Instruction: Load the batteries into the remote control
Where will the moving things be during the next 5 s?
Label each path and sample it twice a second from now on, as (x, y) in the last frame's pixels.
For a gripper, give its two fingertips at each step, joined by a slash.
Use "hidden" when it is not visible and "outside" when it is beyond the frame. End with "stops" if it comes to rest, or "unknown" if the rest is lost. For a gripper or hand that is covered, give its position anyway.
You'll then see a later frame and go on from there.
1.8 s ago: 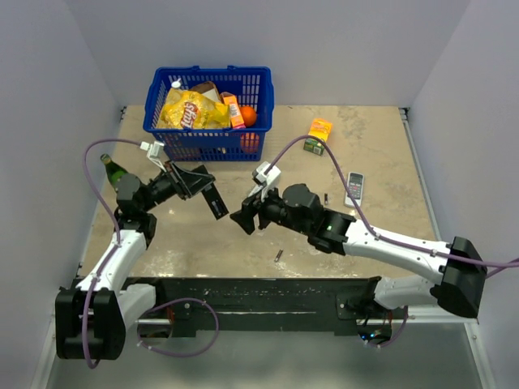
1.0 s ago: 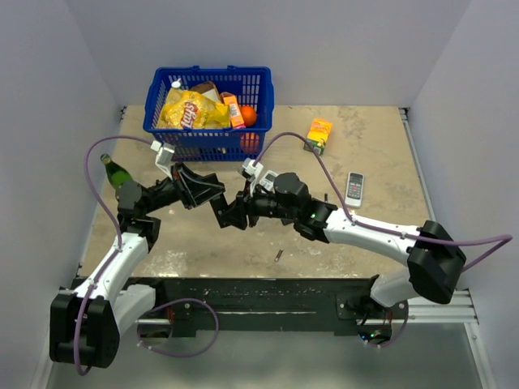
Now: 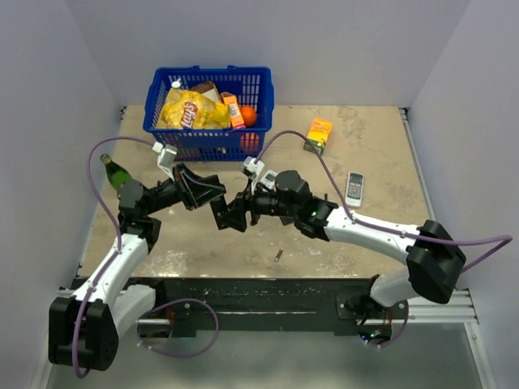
black remote control: (218, 203) (212, 195) (210, 196) (209, 196) (209, 196) (209, 196) (209, 196) (213, 197) stops
small battery: (278, 255) (278, 255) (278, 255) hidden hidden hidden hidden hidden (235, 228) (226, 220) hidden
robot's left gripper: (224, 186)/(225, 188) (216, 178)/(218, 179) (213, 180)/(216, 181) (213, 180)/(215, 181) (213, 180)/(215, 181) (213, 180)/(215, 181) (213, 180)/(215, 181) (217, 181)/(219, 182) stops
robot's right gripper: (218, 220)/(227, 206) (242, 206)/(263, 190) (275, 233)/(297, 227) (275, 261)/(288, 259) (272, 260)/(283, 259) (273, 259)/(280, 258) (279, 259)/(281, 259) (281, 253)/(281, 253) (239, 234)/(239, 234) (227, 227)/(227, 227) (226, 223)/(227, 223)

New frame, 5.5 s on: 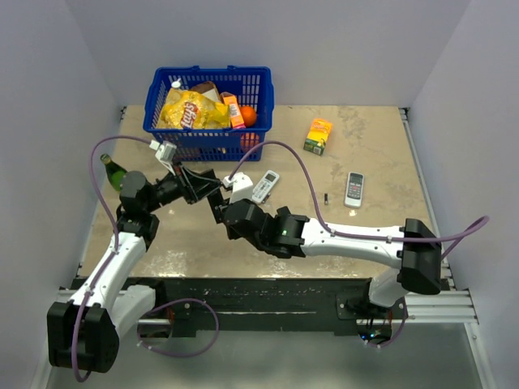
black remote control: (215, 197) (216, 193) (217, 194) (219, 201) (221, 205) (221, 210) (221, 212) (221, 212) (221, 212) (219, 211) (220, 205)
small battery: hidden (222, 207) (225, 208) (228, 217) (229, 221) (229, 226) (228, 229) (228, 230) (227, 230) (223, 229) (224, 223)
robot's left gripper: (220, 180)/(221, 182) (220, 177)/(222, 179) (221, 178)/(223, 179) (221, 185)/(221, 184) (222, 188)/(223, 187) (224, 193)/(224, 192) (224, 195)/(224, 195) (225, 195)/(225, 195) (227, 195)/(227, 195) (230, 196)/(231, 197) (229, 187)/(230, 187)
robot's right gripper: (225, 217)/(225, 217) (226, 211)/(227, 210) (227, 210)/(228, 209) (226, 205)/(229, 203) (231, 205)/(243, 198) (237, 226)/(253, 203) (231, 243)/(239, 219) (231, 240)/(235, 224) (228, 239)/(230, 232) (226, 237)/(227, 235) (227, 229)/(231, 222)

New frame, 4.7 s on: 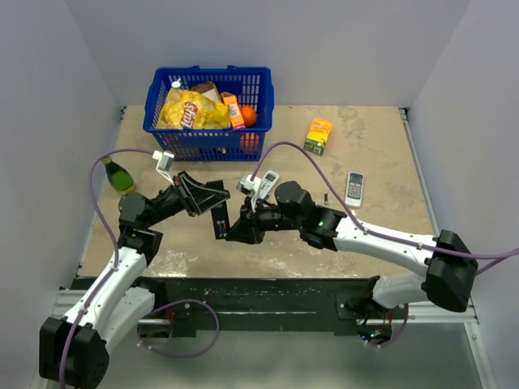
black remote control: (219, 210) (222, 201) (223, 200) (223, 202) (217, 196) (202, 190) (192, 190) (191, 191) (192, 192) (200, 197) (207, 207)
small battery: (223, 227) (225, 219) (226, 219) (227, 221) (222, 214) (207, 206) (197, 206) (196, 207) (197, 207) (206, 213) (215, 222)
robot's left gripper: (229, 193)/(230, 194) (229, 181)/(231, 182) (231, 183)/(232, 184) (232, 184)/(233, 186) (231, 185)/(232, 186) (203, 170)/(206, 171) (192, 172)/(196, 173) (192, 173)/(196, 173) (193, 173)/(197, 174) (201, 178)/(204, 178) (207, 191)/(210, 191)
robot's right gripper: (226, 234)/(227, 232) (233, 223)/(240, 212) (227, 227)/(235, 213) (228, 220)/(228, 220) (227, 226)/(236, 209) (258, 211)/(280, 200) (278, 222)/(297, 214) (281, 223)/(296, 217) (281, 222)/(290, 218) (277, 218)/(286, 214) (242, 228)/(251, 221)

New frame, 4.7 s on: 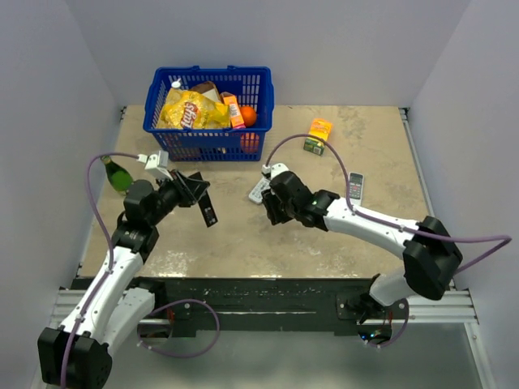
black remote control: (204, 199) (208, 211) stops
small battery: (210, 216) (218, 225) hidden hidden hidden hidden hidden hidden hidden hidden hidden
robot's left gripper: (204, 182)/(207, 182) (208, 193)/(209, 193) stops
robot's right gripper: (269, 215)/(279, 210) (232, 231)/(240, 223) (225, 237)/(234, 228) stops

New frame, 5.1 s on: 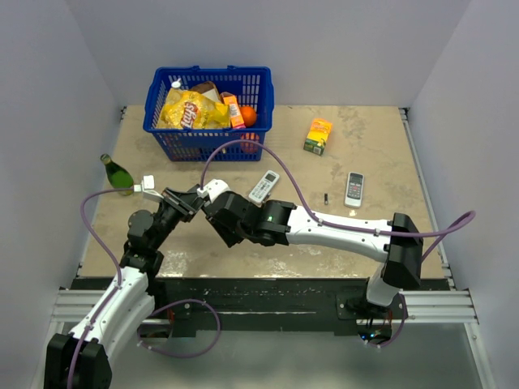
robot's right gripper: (224, 233)/(233, 225) (224, 233)/(233, 225) (225, 234)/(233, 226) (225, 236)/(235, 226) (224, 238)/(236, 225) (222, 239)/(240, 221) (227, 210)/(246, 199) (218, 219)/(230, 210) (217, 220)/(222, 216) stops

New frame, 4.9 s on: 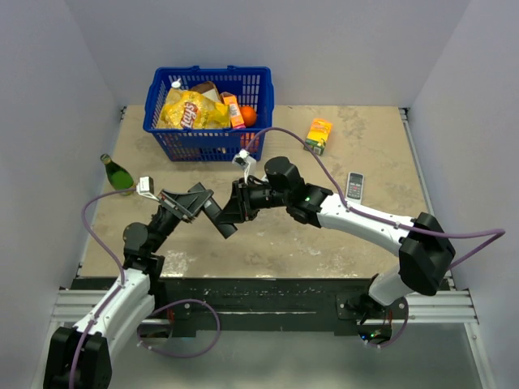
black battery cover: (225, 227) (225, 225) (228, 225) (232, 227) (233, 230) (229, 224) (226, 222) (223, 220) hidden (221, 217) (221, 217)
robot's left gripper: (212, 191)/(211, 190) (213, 189)/(213, 188) (216, 189)/(215, 188) (221, 194)/(221, 193) (221, 195)/(221, 194) (217, 190)/(218, 188) (213, 189)/(214, 187) (203, 186)/(204, 183) (198, 189)/(200, 186) (197, 186)/(199, 183) (208, 186)/(210, 183)
robot's right gripper: (218, 219)/(220, 217) (217, 217)/(219, 215) (220, 216)/(222, 215) (222, 215)/(227, 212) (226, 213)/(237, 205) (238, 220)/(253, 207) (238, 230)/(251, 218) (226, 229)/(241, 213) (215, 234)/(228, 214) (222, 238)/(232, 218) (233, 243)/(239, 216)

